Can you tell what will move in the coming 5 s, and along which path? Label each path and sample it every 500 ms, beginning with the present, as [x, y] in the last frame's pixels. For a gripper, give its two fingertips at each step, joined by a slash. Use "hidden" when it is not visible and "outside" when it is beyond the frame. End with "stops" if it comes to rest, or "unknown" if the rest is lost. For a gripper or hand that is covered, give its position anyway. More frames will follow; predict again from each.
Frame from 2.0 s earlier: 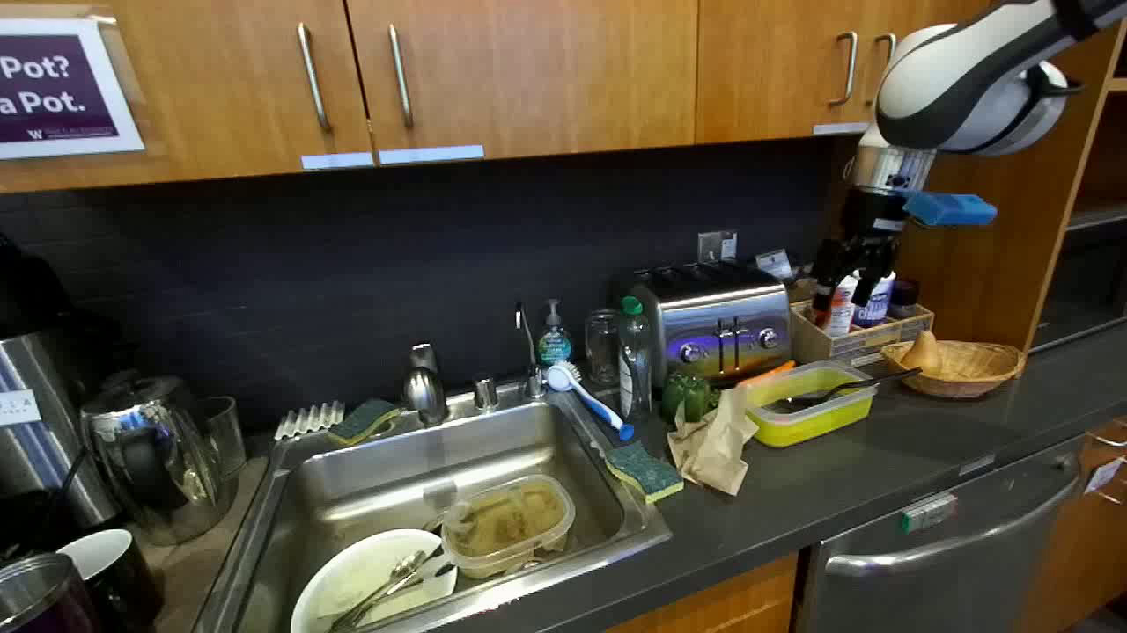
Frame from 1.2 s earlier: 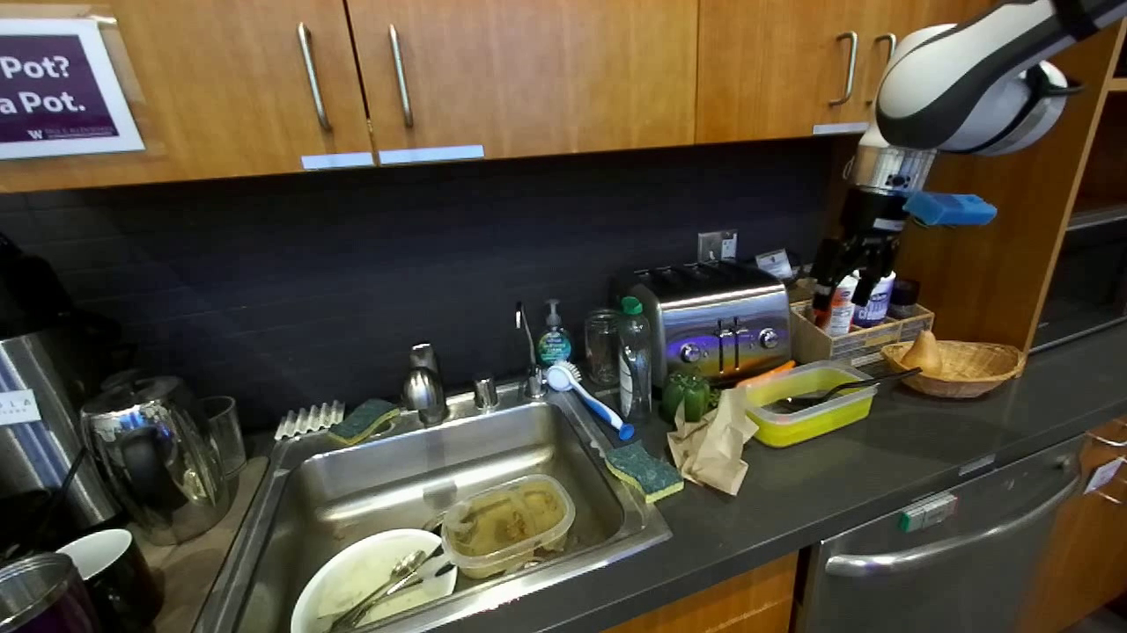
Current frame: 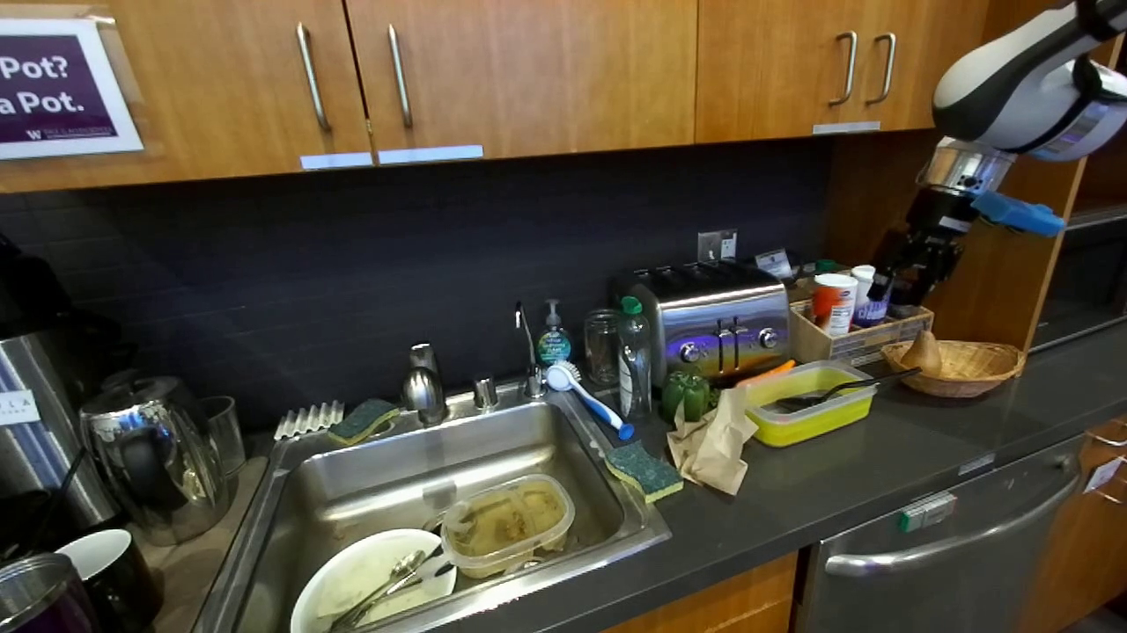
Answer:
gripper: [910, 307]/[875, 302] [910, 321]/[883, 312] [905, 335]/[882, 325] [919, 350]/[891, 338] [921, 357]/[892, 341] [918, 363]/[886, 343] [922, 366]/[883, 342] [925, 369]/[883, 340] [924, 369]/[882, 338] [927, 370]/[885, 340] [939, 372]/[896, 344]

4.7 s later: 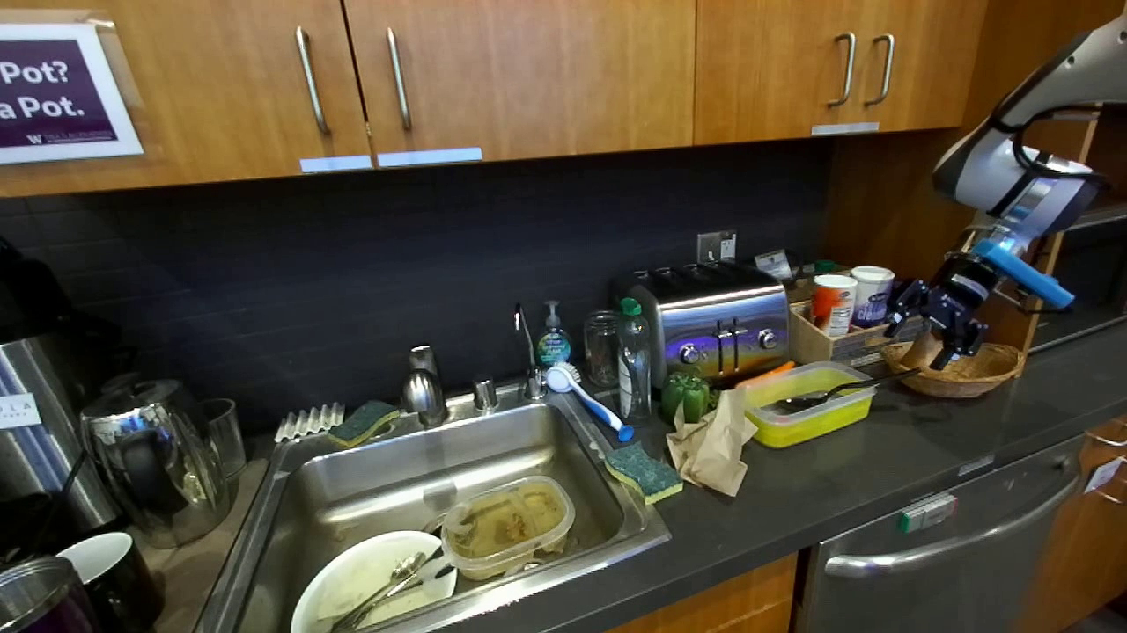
gripper: [933, 370]/[891, 341] [939, 378]/[895, 350] [929, 388]/[885, 360] [923, 386]/[880, 358] [928, 389]/[885, 360] [931, 394]/[890, 369] [914, 398]/[899, 388] [913, 397]/[904, 392] [927, 399]/[897, 381] [928, 394]/[890, 372] [913, 395]/[887, 380]

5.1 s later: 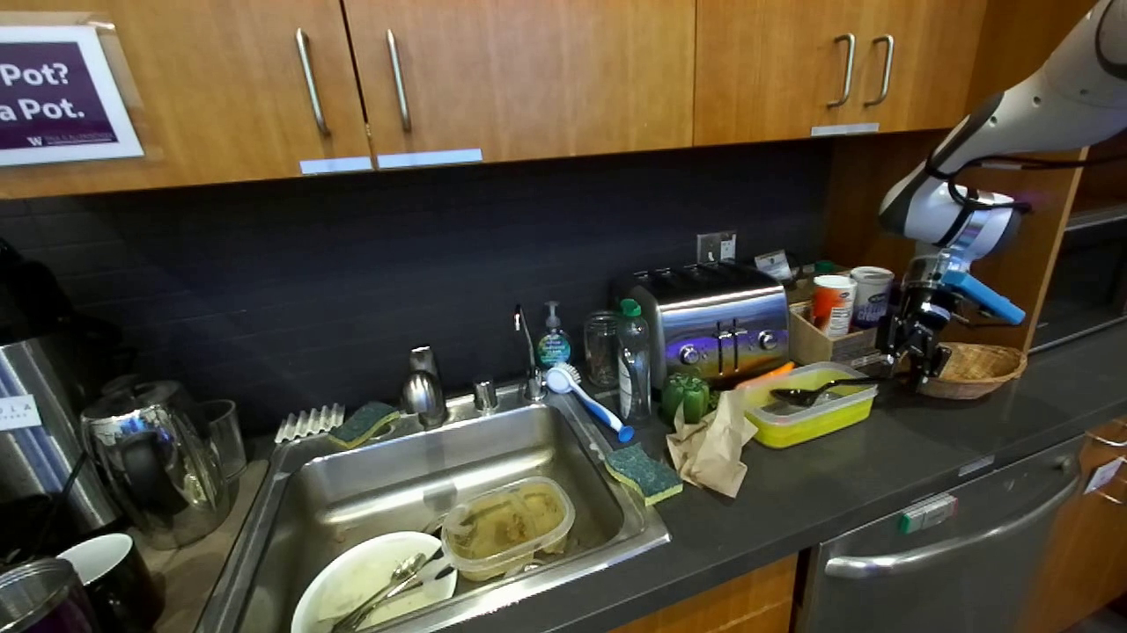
gripper: [911, 395]/[887, 381] [900, 383]/[894, 379] [897, 377]/[895, 375] [897, 376]/[895, 375] [893, 375]/[891, 374] [894, 369]/[893, 367] [902, 365]/[900, 363] [902, 370]/[901, 369] stops

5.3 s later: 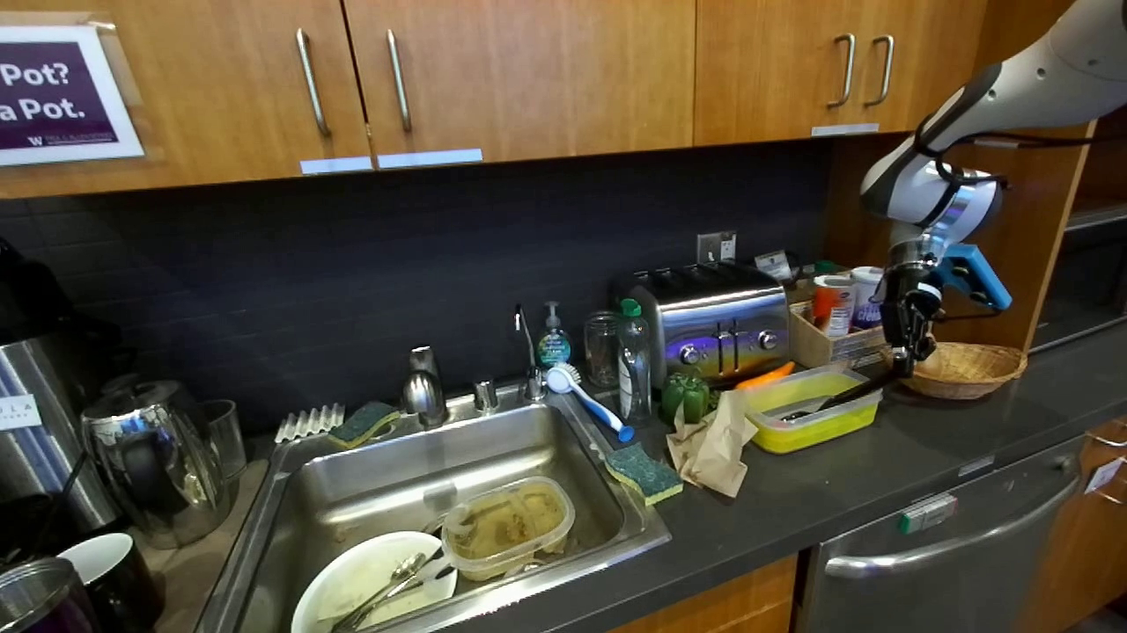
black serving spoon: [842, 396] [836, 396] [832, 394] [836, 388] [837, 383] [832, 384] [826, 387] stops
gripper: [904, 378]/[903, 376] [897, 377]/[895, 375] [892, 376]/[890, 375] [900, 361]/[897, 359] [902, 354]/[900, 352] [895, 358]/[893, 355] [884, 363]/[882, 361] [876, 362]/[874, 360] [878, 357]/[876, 355] stops

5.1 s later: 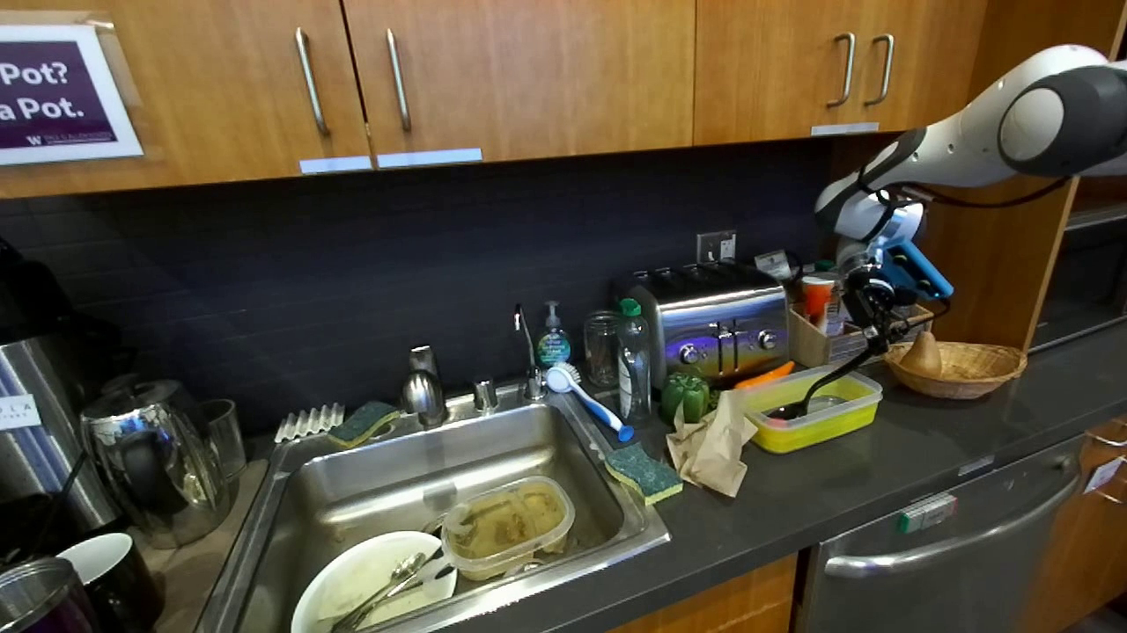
gripper: [881, 353]/[879, 351] [882, 353]/[880, 351] [890, 346]/[888, 344] [891, 346]/[889, 343] [890, 342]/[889, 339] [891, 342]/[889, 340] [894, 353]/[893, 350] [900, 374]/[899, 371] [907, 386]/[907, 384] [912, 392]/[911, 390] [912, 396]/[912, 394]

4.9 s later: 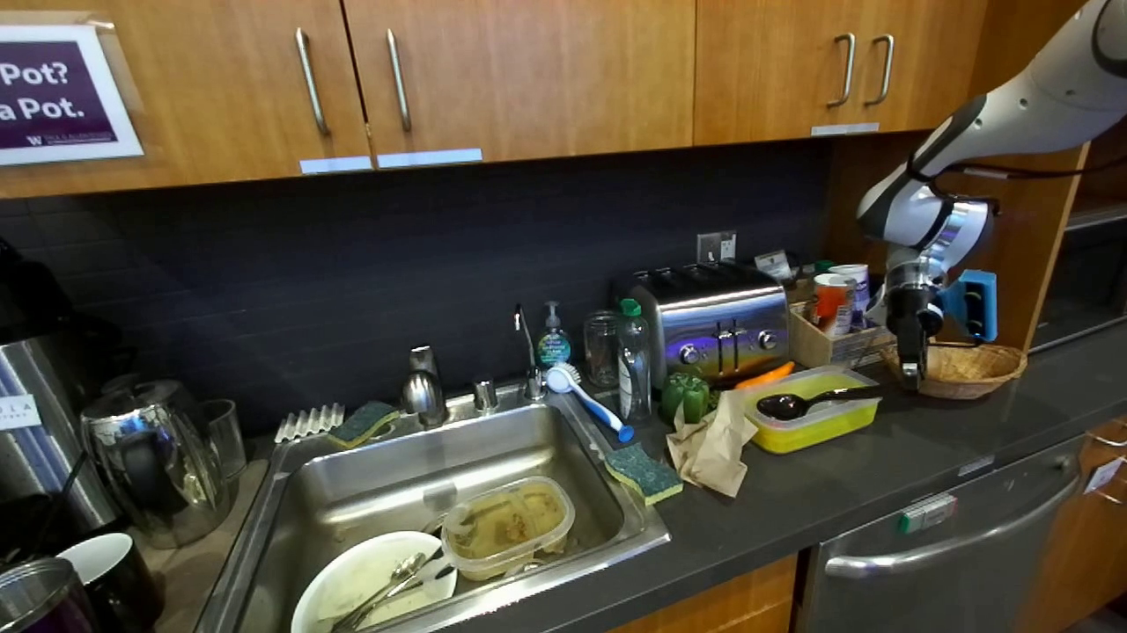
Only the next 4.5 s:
gripper: [913, 395]/[912, 393] [913, 402]/[913, 400] [915, 407]/[916, 406] [910, 405]/[910, 404] [895, 387]/[895, 387] [887, 368]/[888, 368] stops

